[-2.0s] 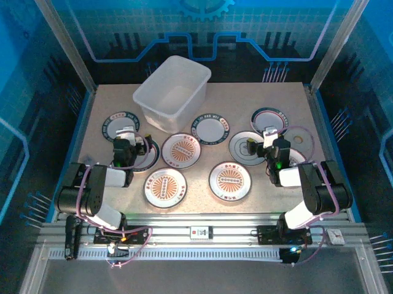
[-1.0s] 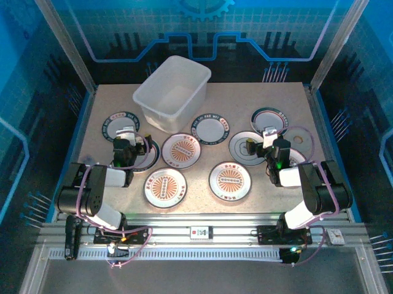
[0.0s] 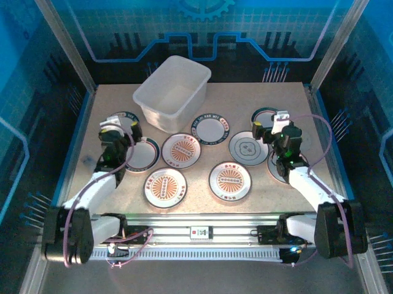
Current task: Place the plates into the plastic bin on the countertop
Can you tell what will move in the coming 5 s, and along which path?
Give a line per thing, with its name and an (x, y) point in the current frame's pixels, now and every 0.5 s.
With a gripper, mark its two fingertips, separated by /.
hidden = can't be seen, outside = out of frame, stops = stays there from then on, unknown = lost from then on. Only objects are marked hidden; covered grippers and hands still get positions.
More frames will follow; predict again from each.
translucent plastic bin: (172, 94) (172, 94) (172, 94) (172, 94) (172, 94) (172, 94) (172, 94) (172, 94) (172, 94) (176, 94) (180, 95)
plate with lettered green rim: (210, 129) (210, 129) (210, 129) (210, 129) (210, 129) (210, 129) (209, 129) (207, 126) (209, 126) (216, 123) (222, 119)
robot's left gripper: (111, 128)/(134, 124) (115, 109)/(137, 103) (120, 91)/(138, 85) (127, 90)/(142, 87) (132, 104)/(146, 100) (131, 99)/(145, 94) (131, 100)/(146, 95) (132, 102)/(146, 97) (131, 101)/(146, 96) (128, 92)/(144, 89) (137, 96)/(150, 92)
robot's right gripper: (258, 122)/(279, 120) (232, 129)/(249, 129) (215, 143)/(228, 144) (212, 137)/(224, 140) (214, 140)/(223, 147) (215, 141)/(222, 148) (214, 141)/(218, 146) (216, 138)/(216, 138) (219, 138)/(219, 139) (227, 132)/(227, 132) (233, 127)/(233, 127)

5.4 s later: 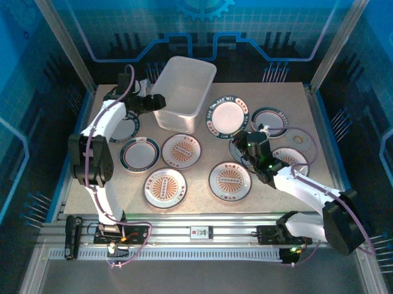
translucent plastic bin: (183, 95) (191, 96) (196, 97) (196, 97) (198, 97) (202, 98) (207, 99) (212, 100) (212, 102) (210, 105) (210, 105)
plate with lettered green rim: (227, 117) (240, 116) (250, 117) (247, 110) (245, 109) (243, 101) (241, 91) (232, 83) (220, 87) (213, 83) (206, 86)
robot's left gripper: (151, 108)/(164, 104) (166, 112)/(180, 110) (160, 104)/(176, 103) (160, 94)/(175, 93) (169, 101)/(180, 101) (180, 111)/(188, 110) (186, 117)/(194, 115) (191, 120)/(197, 118) (191, 124)/(197, 123) (189, 124)/(199, 122) (172, 114)/(187, 113)
robot's right gripper: (238, 133)/(238, 133) (248, 136)/(248, 136) (260, 135)/(260, 135) (257, 129)/(258, 129) (256, 127)/(256, 128) (259, 127)/(259, 127) (253, 110)/(253, 110) (243, 101)/(243, 102) (229, 102)/(229, 102) (222, 101)/(222, 101) (213, 101)/(213, 101)

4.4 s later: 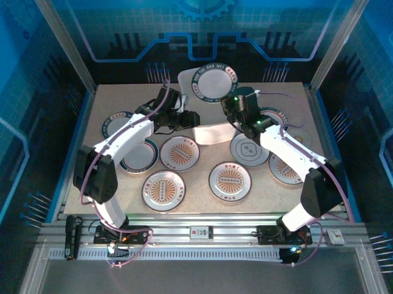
plate with lettered green rim: (214, 83) (207, 86) (204, 89) (206, 91) (204, 91) (205, 97) (206, 104) (206, 107) stops
robot's left gripper: (190, 125)/(199, 123) (177, 115)/(192, 115) (151, 119)/(168, 117) (149, 122)/(165, 119) (149, 123)/(165, 120) (149, 125)/(165, 122) (149, 128)/(166, 125) (149, 131)/(165, 129) (147, 139)/(163, 136) (133, 152)/(150, 144) (123, 173)/(134, 158)
robot's right gripper: (224, 99)/(224, 100) (215, 101)/(215, 101) (211, 104)/(211, 104) (212, 104)/(212, 104) (210, 103)/(210, 103) (209, 109)/(209, 110) (209, 113)/(209, 113) (210, 113)/(211, 117) (208, 101)/(213, 116) (206, 88)/(215, 103) (202, 96)/(216, 103)

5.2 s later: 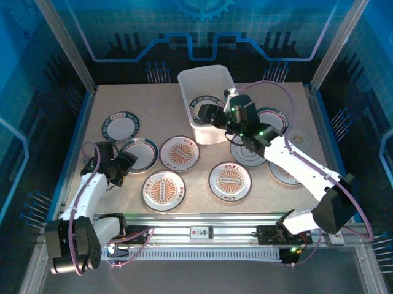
plate with green and red rim: (138, 156) (138, 156) (138, 156) (139, 155) (140, 154) (141, 152) (142, 139) (152, 122) (176, 118) (177, 118) (183, 120)
robot's left gripper: (124, 176)/(134, 161) (128, 173)/(136, 161) (130, 173)/(136, 163) (130, 173)/(133, 168) (133, 166)/(134, 164) (130, 162)/(130, 161) (128, 152)/(129, 152) (137, 134)/(137, 133) (156, 127)/(157, 127) (158, 127)/(158, 127) (164, 128)/(165, 128)
robot's right gripper: (201, 109)/(213, 113) (199, 131)/(208, 132) (199, 133)/(206, 133) (199, 135)/(204, 135) (198, 134)/(203, 134) (196, 134)/(202, 134) (194, 135)/(200, 135) (202, 125)/(208, 126) (199, 125)/(202, 126) (200, 126)/(204, 128) (204, 127)/(206, 129)

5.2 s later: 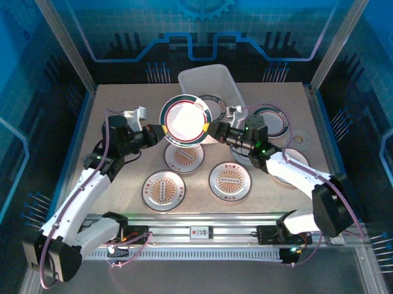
plate with green and red rim: (185, 121) (187, 122) (195, 105) (204, 76) (207, 82) (209, 87) (209, 95) (212, 107) (211, 108) stops
robot's left gripper: (166, 129)/(166, 129) (166, 130)/(168, 129) (155, 118)/(168, 114) (147, 117)/(160, 111) (150, 117)/(163, 110) (150, 110)/(163, 103) (152, 107)/(164, 101) (152, 111)/(164, 105) (151, 115)/(163, 108) (148, 122)/(161, 115) (145, 135)/(159, 128)
robot's right gripper: (204, 127)/(205, 127) (205, 129)/(206, 129) (212, 115)/(212, 115) (217, 89)/(218, 89) (219, 96)/(220, 97) (218, 98)/(218, 98) (214, 103)/(214, 103) (215, 113)/(215, 113) (213, 114)/(213, 114) (212, 110)/(216, 121) (208, 97)/(216, 113)

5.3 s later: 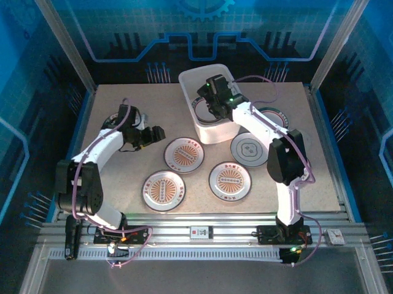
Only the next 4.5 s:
plate with orange sunburst: (184, 155) (184, 155) (184, 155) (184, 155) (183, 153) (183, 150) (182, 148) (175, 138) (168, 122) (176, 110)
robot's left gripper: (149, 144)/(163, 138) (157, 151)/(172, 147) (162, 157)/(176, 153) (165, 156)/(176, 154) (168, 155)/(173, 154) (170, 150)/(171, 150) (165, 143)/(165, 143) (155, 137)/(156, 137) (147, 122)/(147, 122) (154, 111)/(154, 111)
robot's right gripper: (203, 93)/(214, 107) (203, 99)/(217, 108) (206, 108)/(218, 113) (210, 116)/(219, 120) (210, 113)/(218, 117) (213, 116)/(221, 121) (216, 118)/(224, 122) (211, 120)/(219, 124) (201, 122)/(211, 127) (194, 121)/(201, 125)

